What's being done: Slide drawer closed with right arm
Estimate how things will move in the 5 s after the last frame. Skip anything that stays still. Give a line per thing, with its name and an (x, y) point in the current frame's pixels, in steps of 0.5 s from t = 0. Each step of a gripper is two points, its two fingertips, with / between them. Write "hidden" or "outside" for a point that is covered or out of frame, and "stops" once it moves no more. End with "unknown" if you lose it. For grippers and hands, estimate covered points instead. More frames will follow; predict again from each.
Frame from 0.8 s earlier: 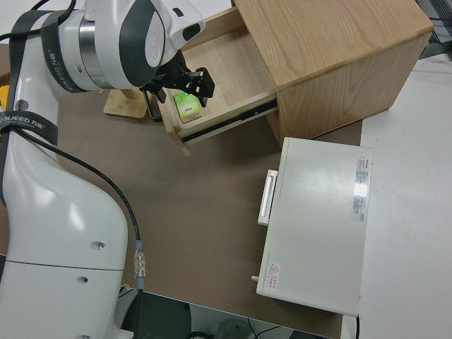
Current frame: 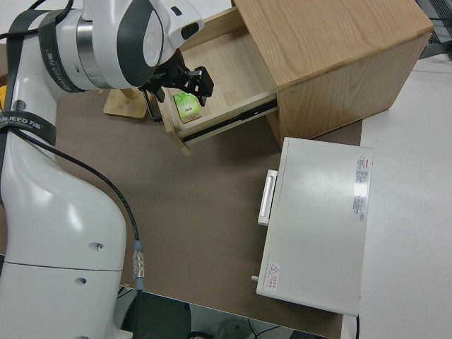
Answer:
black robot gripper: (162, 101)/(203, 105) (169, 103)/(197, 107) (177, 106)/(191, 108) (182, 106)/(188, 107) (166, 94)/(169, 95) (140, 76)/(143, 77) (120, 81)/(123, 80) (104, 98)/(107, 95) (106, 107)/(110, 104) (118, 113)/(122, 110) (130, 119)/(135, 116)

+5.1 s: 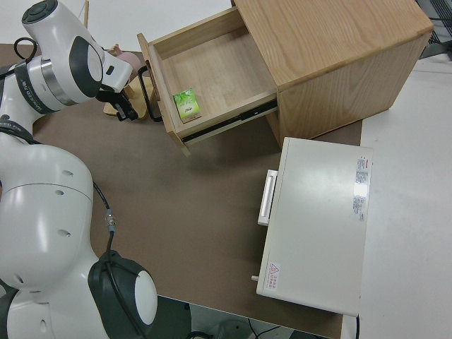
wooden drawer with black handle: (210, 78) (218, 74) (236, 67) (253, 60) (268, 53) (283, 47) (295, 42) (298, 41) stops
small green box: (187, 106) (195, 102) (213, 95) (230, 88) (245, 82) hidden hidden hidden hidden hidden hidden
black robot gripper: (132, 119)/(136, 117) (153, 115)/(157, 112) (175, 107)/(179, 105) (192, 102)/(197, 99) (208, 98)/(213, 96) (224, 94)/(228, 91) (236, 90)/(240, 87) (239, 89)/(243, 86) (242, 89)/(246, 86) (211, 96)/(215, 95) (175, 104)/(179, 104)

